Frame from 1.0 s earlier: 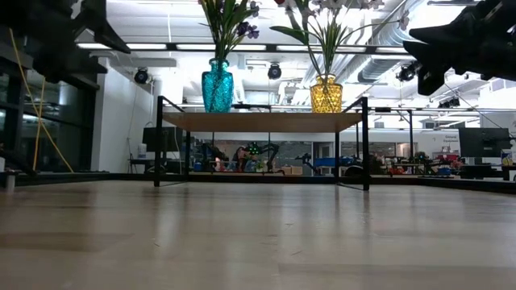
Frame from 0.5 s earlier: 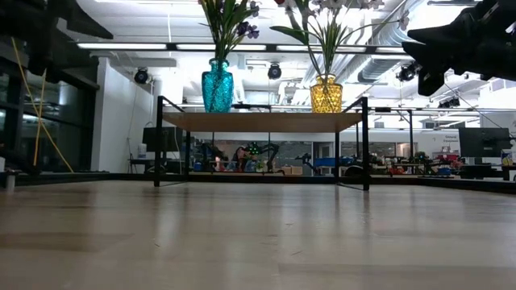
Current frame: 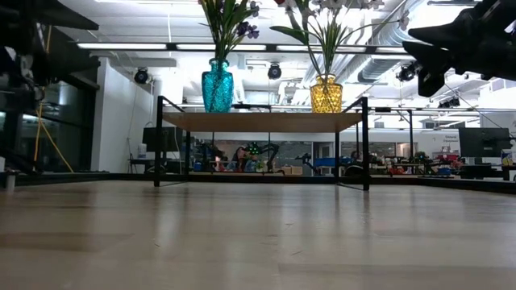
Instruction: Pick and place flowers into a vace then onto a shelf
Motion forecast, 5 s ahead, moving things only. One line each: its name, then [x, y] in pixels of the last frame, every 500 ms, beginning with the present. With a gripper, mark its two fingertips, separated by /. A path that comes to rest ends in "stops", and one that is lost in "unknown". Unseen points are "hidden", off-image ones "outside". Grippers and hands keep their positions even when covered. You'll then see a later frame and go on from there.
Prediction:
robot's left gripper: [108, 62]/[107, 26] [100, 76]/[93, 30] [102, 92]/[101, 45] [116, 105]/[129, 70] [122, 90]/[135, 58] [129, 92]/[144, 66] [129, 107]/[146, 85] stops
robot's right gripper: [409, 34]/[402, 44] [413, 30]/[405, 41] [416, 22]/[408, 32] [419, 20]/[410, 31] [420, 21]/[411, 31] [400, 56]/[396, 64] [394, 76]/[392, 81] stops

